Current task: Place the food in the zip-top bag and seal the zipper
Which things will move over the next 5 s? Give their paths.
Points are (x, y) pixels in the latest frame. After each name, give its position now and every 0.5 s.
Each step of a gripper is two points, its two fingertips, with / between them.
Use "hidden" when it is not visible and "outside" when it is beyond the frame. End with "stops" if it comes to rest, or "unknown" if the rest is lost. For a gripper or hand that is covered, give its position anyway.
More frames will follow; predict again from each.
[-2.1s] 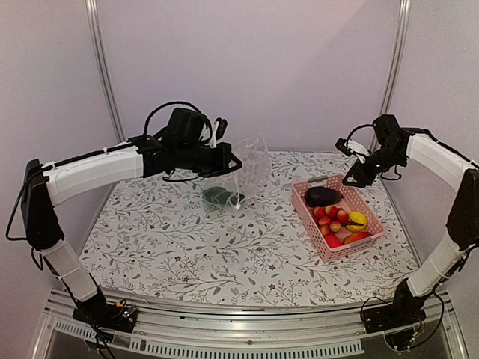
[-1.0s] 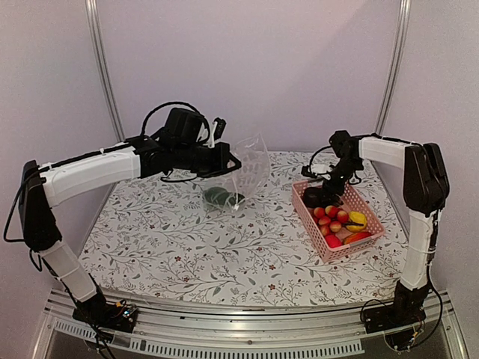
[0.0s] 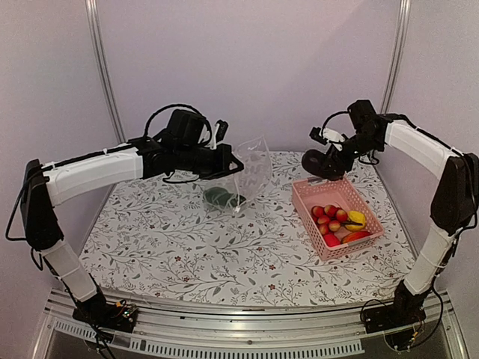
clear zip-top bag: (240, 178) (240, 177) (240, 177) (240, 177) (239, 177) (239, 178) (237, 177) (236, 178) (237, 184) (240, 187) (245, 198)
dark purple eggplant: (320, 165) (300, 149) (280, 142) (264, 146) (253, 163) (242, 180) (237, 188) (238, 189) (239, 194) (241, 197) (243, 201)
robot's left gripper: (242, 167)/(242, 167) (244, 163)/(244, 163) (244, 162)/(244, 162) (243, 164)/(243, 164) (241, 165)/(241, 165) (239, 164)/(239, 164) (238, 163)/(238, 163) (236, 160)/(236, 160) (227, 170)/(234, 168) (238, 158)/(245, 158) (244, 169)/(255, 169)
robot's right gripper: (322, 171)/(327, 158) (316, 134)/(316, 118) (293, 148)/(287, 130) (273, 152)/(268, 135) (264, 158)/(261, 142) (269, 156)/(266, 138) (265, 199)/(262, 179) (256, 205)/(253, 188) (250, 189)/(250, 189) (248, 187)/(248, 187) (248, 186)/(248, 185)

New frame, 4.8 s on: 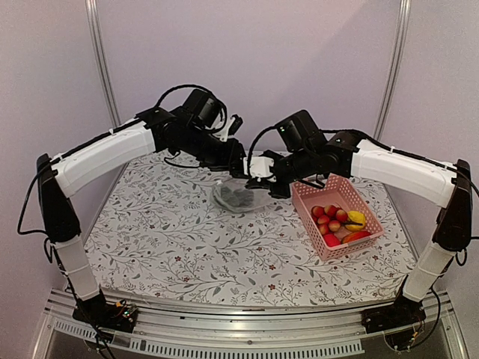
clear zip-top bag: (241, 188) (251, 212) (260, 235) (260, 236) (260, 236) (256, 228) (250, 217) (236, 196) (234, 192) stops
dark purple eggplant: (242, 197) (245, 207) (248, 217) (249, 217) (249, 217) (250, 217) (251, 217) (246, 206) stops
yellow lemon: (356, 221) (356, 221) (356, 221) (356, 221) (356, 221) (356, 221) (356, 221) (356, 221) (356, 221) (354, 207) (352, 188)
green cucumber: (228, 200) (231, 220) (235, 240) (236, 241) (236, 241) (237, 235) (239, 228) (229, 212) stops
green avocado: (225, 193) (225, 202) (225, 212) (225, 212) (225, 212) (229, 212) (234, 212) (234, 198) stops
robot's left gripper: (240, 169)/(250, 168) (245, 167)/(257, 168) (232, 187)/(244, 190) (259, 225)/(275, 243) (275, 265)/(288, 282) (262, 246)/(263, 247) (244, 192)/(244, 192) (226, 171)/(226, 171) stops
robot's right gripper: (248, 187)/(248, 186) (250, 178)/(250, 175) (272, 217)/(269, 203) (316, 232)/(316, 213) (338, 191)/(348, 176) (337, 190)/(347, 177) (353, 189)/(359, 181) (360, 211)/(364, 205) (359, 219)/(363, 210) (351, 222)/(355, 213) (353, 205)/(356, 199)

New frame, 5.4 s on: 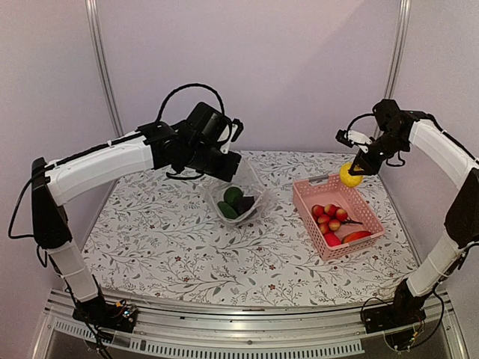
clear zip-top bag: (239, 191) (246, 188) (250, 185) (245, 184) (239, 183) (233, 182) (226, 188) (223, 192) (222, 192) (221, 193) (220, 195)
dark purple eggplant: (245, 204) (251, 202) (255, 199) (251, 197) (245, 198) hidden (233, 221) stops
yellow lemon: (351, 174) (310, 163) (271, 160) (248, 191) (236, 193) (227, 192) (214, 203) (207, 212) stops
green cucumber: (228, 210) (235, 210) (239, 209) (236, 209) (232, 207) (228, 207) (218, 222) (211, 232) stops
green avocado: (233, 196) (237, 197) (239, 197) (237, 194) (233, 196) hidden (216, 226) stops
robot's left gripper: (235, 169)/(235, 169) (246, 164)/(246, 164) (247, 159)/(247, 159) (242, 160)/(242, 160) (235, 157)/(235, 157) (235, 160)/(235, 160) (212, 149)/(212, 149) (212, 154)/(212, 154) (213, 157)/(213, 157) (213, 164)/(213, 164) (210, 166)/(210, 166)
robot's right gripper: (351, 172)/(354, 167) (309, 155)/(309, 146) (276, 158)/(275, 149) (262, 172)/(265, 153) (254, 213)/(251, 193) (240, 214)/(238, 205) (239, 186)/(239, 186) (245, 203)/(241, 187) (318, 186)/(318, 174) (350, 216)/(350, 212) (340, 233)/(339, 230)

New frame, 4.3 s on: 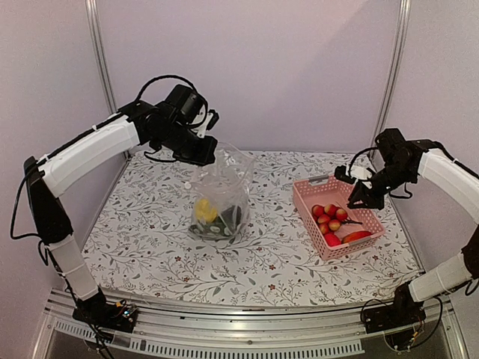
red apple: (331, 241) (332, 241) (332, 241) (328, 240) (323, 240) (324, 243) (324, 243) (325, 241) (321, 223) (294, 195) (254, 169)
robot's left gripper: (213, 161)/(213, 161) (211, 164)/(211, 164) (210, 167)/(210, 167) (210, 168)/(210, 168) (211, 168)/(211, 168) stops
robot's right gripper: (349, 207)/(350, 201) (343, 226)/(343, 224) (337, 239)/(336, 230) (333, 248)/(331, 236) (333, 243)/(332, 236) (334, 233)/(333, 225) (326, 247)/(325, 235) (326, 248)/(325, 236) (328, 223)/(327, 211) (300, 200)/(297, 183) (257, 173)/(256, 155)

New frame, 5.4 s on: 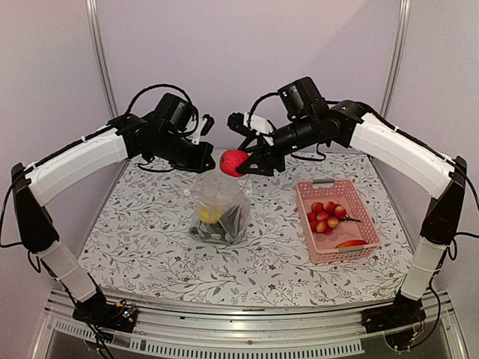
red apple: (234, 163) (230, 214) (230, 214) (231, 213) (231, 213) (232, 214) (232, 217) stops
red-orange mango: (351, 245) (351, 245) (351, 245) (351, 245) (351, 245) (351, 245) (350, 245) (347, 238) (330, 192) (287, 168) (243, 147)
robot's right gripper: (237, 171)/(239, 153) (235, 174)/(238, 149) (285, 157)/(292, 135) (325, 195)/(328, 181) (345, 231)/(344, 221) (351, 242)/(348, 228) (354, 250)/(349, 235) (350, 240)/(348, 231) (330, 196)/(329, 185) (287, 165)/(286, 152) (242, 152)/(242, 140)

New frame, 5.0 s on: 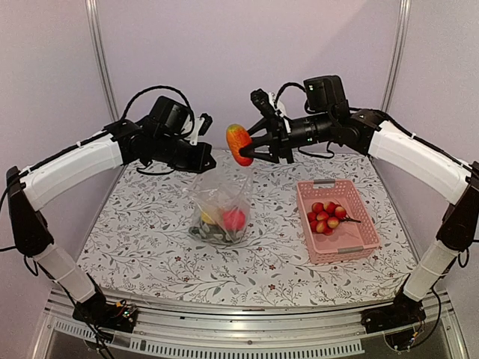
red-orange mango: (239, 145) (229, 219) (229, 220) (225, 223) (217, 225) (213, 225) (213, 225) (215, 224) stops
robot's left gripper: (215, 165)/(215, 165) (213, 164)/(213, 164) (213, 164)/(213, 164) (214, 165)/(214, 165) (201, 168)/(208, 168) (196, 164)/(201, 164) (204, 168)/(204, 168) (205, 164)/(205, 164) stops
robot's right gripper: (241, 152)/(241, 141) (229, 161)/(232, 141) (227, 201)/(224, 177) (220, 223)/(216, 205) (217, 210)/(217, 210) (218, 207)/(218, 207) (221, 210)/(219, 202) (291, 177)/(291, 163) (352, 198)/(356, 192) (364, 212)/(369, 207) (359, 222)/(363, 216)

